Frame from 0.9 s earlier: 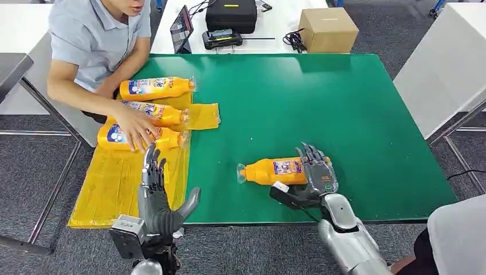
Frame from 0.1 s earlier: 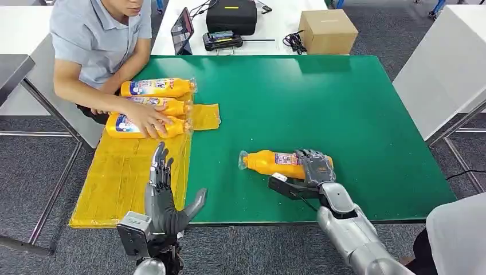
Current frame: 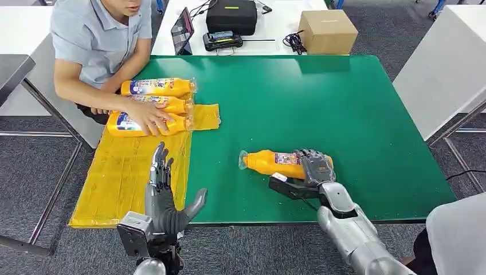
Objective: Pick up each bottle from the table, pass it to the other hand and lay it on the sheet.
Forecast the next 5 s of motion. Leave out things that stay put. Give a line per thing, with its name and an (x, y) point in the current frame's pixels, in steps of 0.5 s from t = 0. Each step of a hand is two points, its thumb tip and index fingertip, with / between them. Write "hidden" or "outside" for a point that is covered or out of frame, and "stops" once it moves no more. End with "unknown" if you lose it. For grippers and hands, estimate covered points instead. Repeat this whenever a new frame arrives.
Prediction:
orange detergent bottle: (287, 164) (281, 156) (272, 152) (253, 154) (226, 156) (216, 162) (214, 162) (211, 161) (204, 157) (187, 149) (159, 145)
left robot hand: (204, 190)/(163, 143) (206, 190)/(172, 147) (215, 193)/(188, 155) (231, 197)/(208, 161) (241, 190)/(217, 158) (235, 179)/(209, 154) (231, 175)/(206, 153) (228, 172)/(202, 151) (220, 169)/(191, 150) (202, 162)/(167, 145) (167, 163)/(162, 130)
right robot hand: (289, 182)/(297, 151) (288, 176)/(293, 148) (281, 174)/(283, 146) (262, 177)/(263, 146) (241, 180)/(238, 147) (232, 188)/(232, 152) (230, 187)/(230, 152) (228, 186)/(230, 149) (228, 181)/(230, 143) (232, 172)/(231, 143) (232, 173)/(227, 143)
human hand on the left: (168, 105)/(174, 120) (122, 43)/(120, 47) (99, 5)/(89, 4) (107, 8)/(92, 10) (106, 14)/(93, 17) stops

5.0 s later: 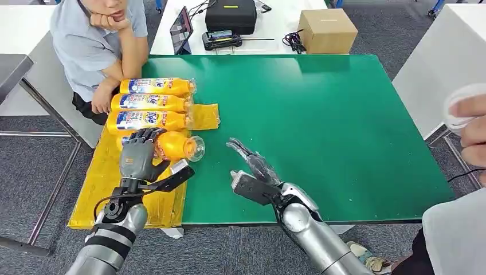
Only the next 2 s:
orange detergent bottle: (159, 145) (153, 156) (153, 156) (155, 153) (156, 150)
left robot hand: (167, 163)/(162, 130) (162, 167)/(161, 140) (164, 169)/(165, 140) (168, 168)/(170, 134) (172, 167)/(175, 128)
second person's hand: (472, 114)/(451, 111) (439, 122)/(414, 120) (425, 128)/(397, 127) outside outside

